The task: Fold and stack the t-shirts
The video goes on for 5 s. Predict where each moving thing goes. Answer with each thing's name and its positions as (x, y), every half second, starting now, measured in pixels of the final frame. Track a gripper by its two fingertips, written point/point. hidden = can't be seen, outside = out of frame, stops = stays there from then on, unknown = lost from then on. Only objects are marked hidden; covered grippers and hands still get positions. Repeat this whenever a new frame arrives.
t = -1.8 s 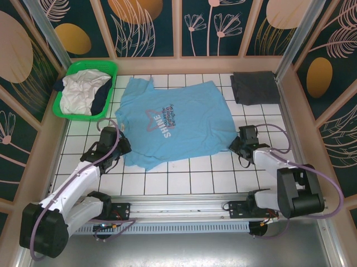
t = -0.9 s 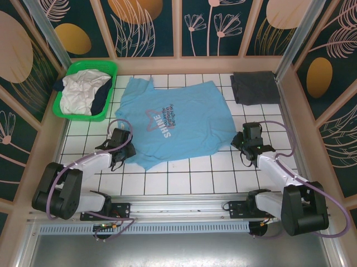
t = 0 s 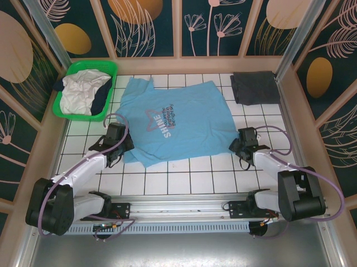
light blue t-shirt: (171, 121) (172, 120) (172, 120) (170, 116) (169, 113) stops
robot's left gripper: (127, 141)/(127, 141) (125, 133)/(125, 132) (126, 131)/(126, 130) (123, 121)/(124, 121) (122, 109)/(122, 109) (121, 113)/(121, 113) (120, 113)/(120, 113) (121, 114)/(121, 114) (114, 121)/(114, 121) (116, 132)/(116, 132) (117, 124)/(118, 124)
robot's right gripper: (235, 146)/(244, 153) (239, 149)/(243, 152) (239, 143)/(239, 143) (241, 130)/(241, 130) (232, 116)/(232, 116) (230, 114)/(230, 114) (230, 115)/(230, 115) (229, 115)/(229, 115) (234, 127)/(235, 127) (242, 131)/(242, 131) (233, 115)/(233, 115)

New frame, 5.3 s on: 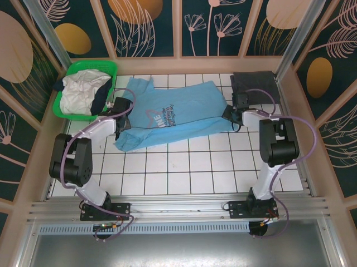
light blue t-shirt: (169, 113) (169, 113) (169, 113) (172, 115) (178, 118) (180, 120) stops
robot's left gripper: (117, 125)/(117, 125) (117, 125)/(117, 125) (118, 118)/(128, 116) (118, 133)/(128, 129) (123, 135)/(133, 132) (142, 134)/(151, 133) (150, 127)/(150, 127) (154, 121)/(162, 121) (132, 133)/(142, 132) (126, 143)/(126, 143) (118, 148)/(125, 146)
robot's right gripper: (230, 114)/(230, 114) (228, 112)/(232, 114) (213, 122)/(219, 124) (217, 126)/(221, 128) (224, 140)/(228, 142) (225, 138)/(229, 140) (227, 137)/(232, 140) (227, 138)/(232, 140) (226, 135)/(231, 137) (229, 136)/(233, 139) (230, 139)/(235, 142)

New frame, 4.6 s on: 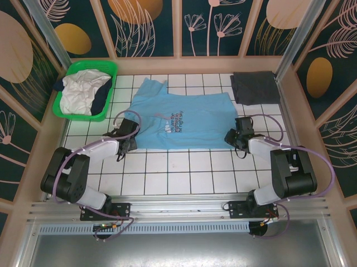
robot's left gripper: (125, 144)/(125, 144) (117, 148)/(125, 145) (122, 144)/(124, 143) (119, 144)/(119, 144) (130, 142)/(135, 141) (126, 139)/(127, 139) (118, 145)/(122, 144) (131, 134)/(138, 132) (135, 125)/(136, 125) (127, 123)/(132, 122) (144, 124)/(151, 122)

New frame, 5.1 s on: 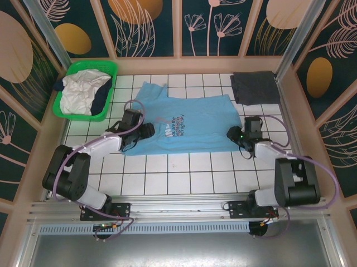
light blue t-shirt: (181, 123) (182, 125) (182, 126) (182, 127) (180, 132) (176, 137) (173, 141) stops
robot's left gripper: (142, 131)/(151, 129) (125, 145)/(139, 139) (121, 129)/(139, 122) (142, 129)/(159, 126) (134, 140)/(151, 137) (128, 108)/(147, 104) (129, 101)/(145, 99) (134, 102)/(141, 100) (142, 102)/(142, 101) stops
robot's right gripper: (230, 133)/(235, 136) (235, 138)/(240, 142) (235, 128)/(241, 132) (224, 128)/(230, 132) (224, 140)/(230, 144) (229, 107)/(236, 112) (222, 110)/(228, 113) (224, 111)/(224, 111) (220, 114)/(221, 115) (218, 127)/(223, 129) (221, 118)/(225, 120)

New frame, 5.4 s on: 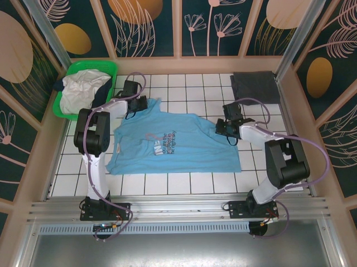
robot's left gripper: (143, 105)/(143, 105) (143, 104)/(143, 104) (144, 100)/(144, 100) (142, 100)/(142, 100) (141, 100)/(141, 100) (140, 103)/(140, 103) (139, 99)/(139, 99) (128, 101)/(128, 101) (115, 132)/(115, 132) (119, 108)/(119, 108) (119, 131)/(119, 131)
robot's right gripper: (220, 129)/(222, 129) (221, 126)/(227, 128) (213, 121)/(219, 122) (223, 131)/(226, 132) (221, 125)/(226, 127) (216, 127)/(221, 129) (223, 118)/(223, 118) (231, 113)/(231, 113) (234, 133)/(234, 133) (235, 104)/(235, 104) (235, 128)/(235, 128)

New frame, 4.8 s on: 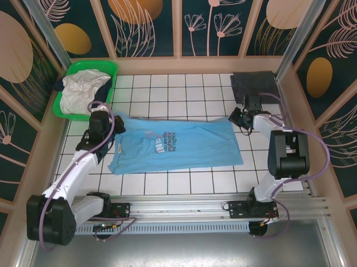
light blue t-shirt: (174, 145) (176, 149) (176, 147) (176, 150) (177, 150) (177, 150) (177, 150) (178, 150) stops
robot's left gripper: (119, 119)/(119, 119) (119, 134)/(119, 134) (120, 128)/(120, 128) (121, 131)/(121, 131) (120, 142)/(121, 141) (120, 116)/(120, 116) (120, 139)/(121, 139) (120, 143)/(120, 143) (118, 147)/(121, 146) (117, 146)/(125, 142) (127, 138)/(131, 137)
robot's right gripper: (233, 118)/(233, 119) (239, 129)/(239, 130) (243, 122)/(243, 122) (241, 134)/(241, 134) (241, 139)/(242, 139) (242, 115)/(242, 115) (239, 138)/(239, 138) (241, 140)/(241, 140) (243, 142)/(244, 143) (233, 129)/(235, 130) (233, 142)/(236, 143)

